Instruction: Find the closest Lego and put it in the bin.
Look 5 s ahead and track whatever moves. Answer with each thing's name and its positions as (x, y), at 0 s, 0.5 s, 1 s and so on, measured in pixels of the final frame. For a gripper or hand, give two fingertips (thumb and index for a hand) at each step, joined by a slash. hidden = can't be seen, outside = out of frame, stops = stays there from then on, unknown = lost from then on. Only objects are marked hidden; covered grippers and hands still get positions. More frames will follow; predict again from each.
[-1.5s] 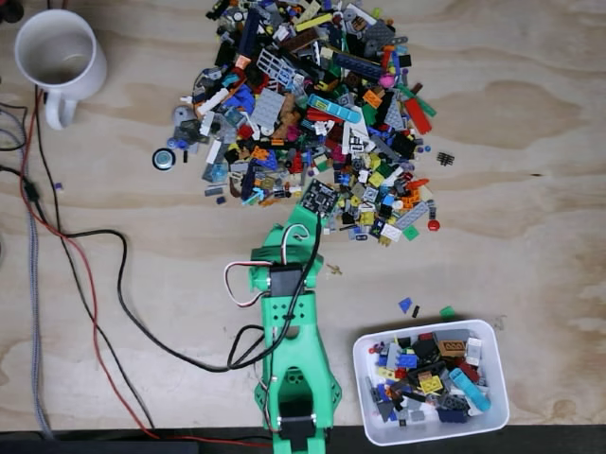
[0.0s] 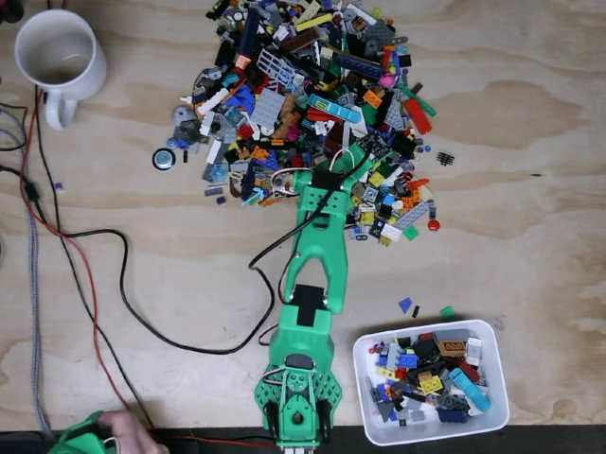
human hand: (110, 450)/(98, 421) (115, 451)/(104, 423) (119, 452)/(109, 428) (116, 452)/(104, 438) (98, 452)/(83, 432) (130, 452)/(119, 429) (135, 452)/(125, 439) (119, 452)/(108, 439) (108, 452)/(96, 441) (115, 452)/(105, 444) (114, 452)/(103, 445)
gripper: (334, 212)/(328, 200) (340, 208)/(336, 200) (345, 209)/(340, 197) (345, 208)/(343, 202) (333, 212)/(328, 200) (353, 202)/(350, 185) (355, 208)/(354, 193) (356, 214)/(355, 199) (339, 217)/(336, 203) (343, 221)/(340, 207) (343, 221)/(342, 213)

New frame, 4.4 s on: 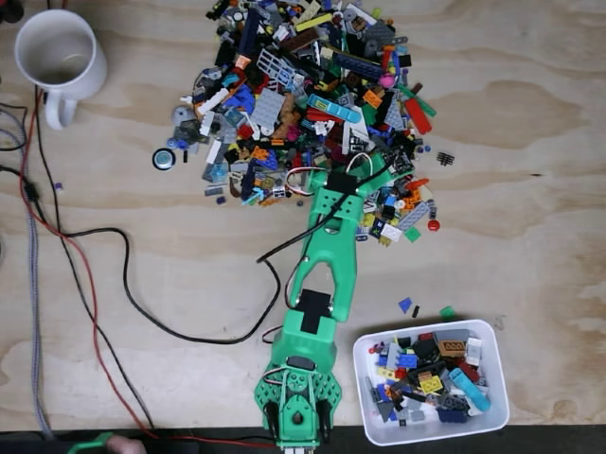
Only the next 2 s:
gripper: (343, 220)/(340, 206) (343, 222)/(341, 213) (339, 218)/(337, 210) (386, 269)/(385, 259) (439, 378)/(442, 369)

